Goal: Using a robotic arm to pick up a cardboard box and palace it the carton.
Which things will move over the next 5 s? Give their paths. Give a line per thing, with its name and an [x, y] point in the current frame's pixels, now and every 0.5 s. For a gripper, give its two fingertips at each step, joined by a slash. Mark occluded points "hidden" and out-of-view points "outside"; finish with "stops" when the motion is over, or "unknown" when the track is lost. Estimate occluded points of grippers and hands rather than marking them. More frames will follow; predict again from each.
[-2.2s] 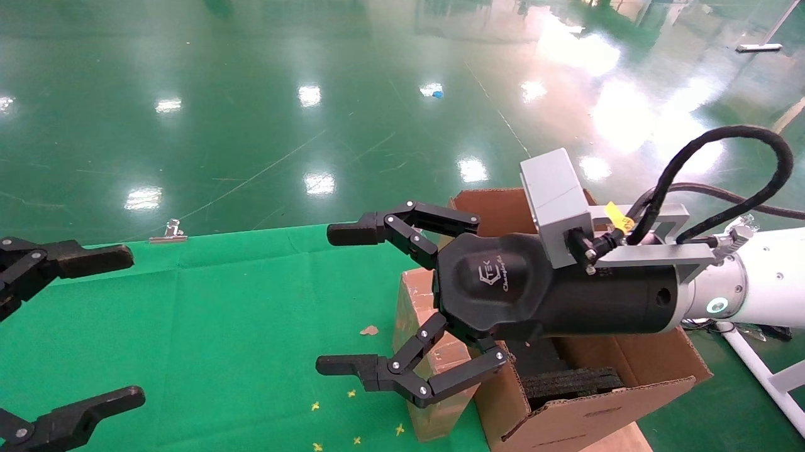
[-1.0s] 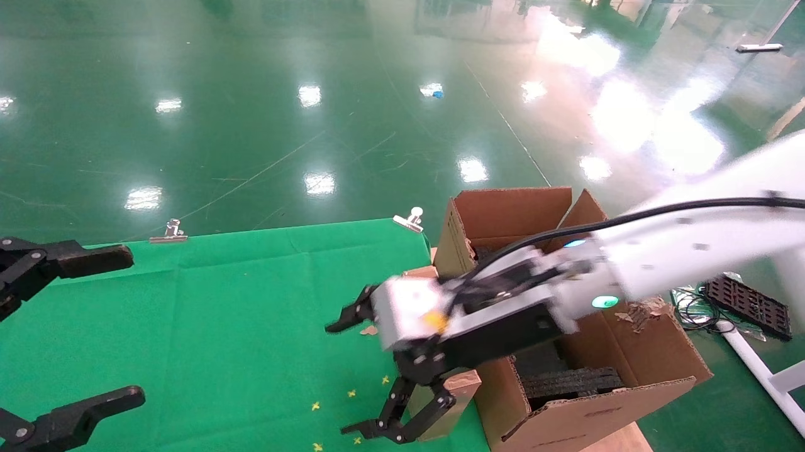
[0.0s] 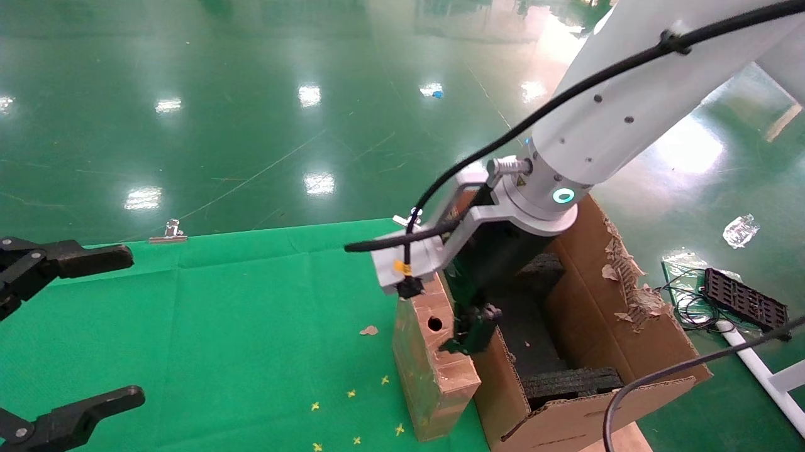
small brown cardboard box: [434, 353] [434, 353] [434, 353] [433, 351] [432, 349] [432, 348] [435, 349] [433, 344] [425, 276] [518, 109] [612, 227]
robot's left gripper: outside/[29, 318] outside/[29, 318] outside/[29, 318] outside/[29, 318] outside/[29, 318] outside/[29, 318] outside/[30, 318] [49, 439]/[43, 326] [66, 402]/[62, 347] [70, 379]/[69, 366] [70, 377]/[69, 368]
robot's right gripper: [437, 358]/[417, 298] [459, 374]/[438, 315] [448, 361]/[452, 303] [430, 366]/[460, 328] [415, 360]/[449, 328] [419, 369]/[452, 336] [424, 373]/[454, 340] [433, 368]/[454, 344] [416, 291]/[424, 282] [525, 145]/[533, 141] [607, 234]/[615, 232]

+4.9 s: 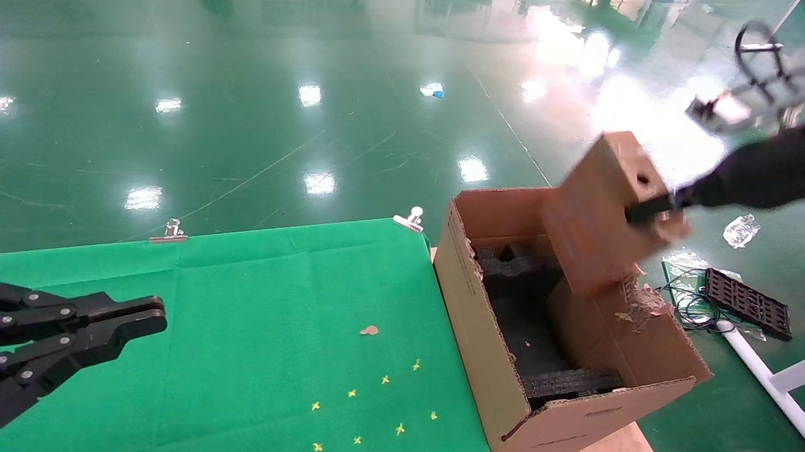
small brown cardboard box: [611, 213] [614, 280] [607, 297] [591, 306] [585, 310] [586, 312] [570, 328] [553, 343] stops
robot's left gripper: [70, 376]/[69, 369] [69, 389]/[67, 357] [58, 423]/[53, 334] outside/[34, 321] outside/[29, 318] stops
robot's right gripper: [601, 214]/[609, 212] [617, 277]/[626, 276] [613, 301]/[622, 299] [596, 315]/[604, 313] [587, 322]/[594, 320] [589, 325]/[599, 322] [582, 311]/[604, 304] [575, 210]/[608, 197] [568, 148]/[605, 130] [481, 179]/[509, 155] [404, 224]/[424, 188]

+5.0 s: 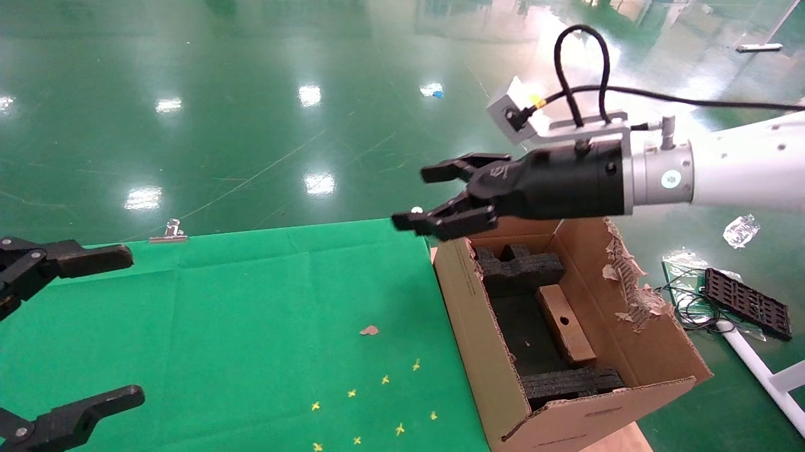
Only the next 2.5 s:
robot's right gripper: [404, 224]/[424, 188] [355, 278]/[368, 219] [336, 354]/[341, 258] [336, 376]/[339, 270] [336, 369]/[339, 266] [335, 367]/[339, 265]

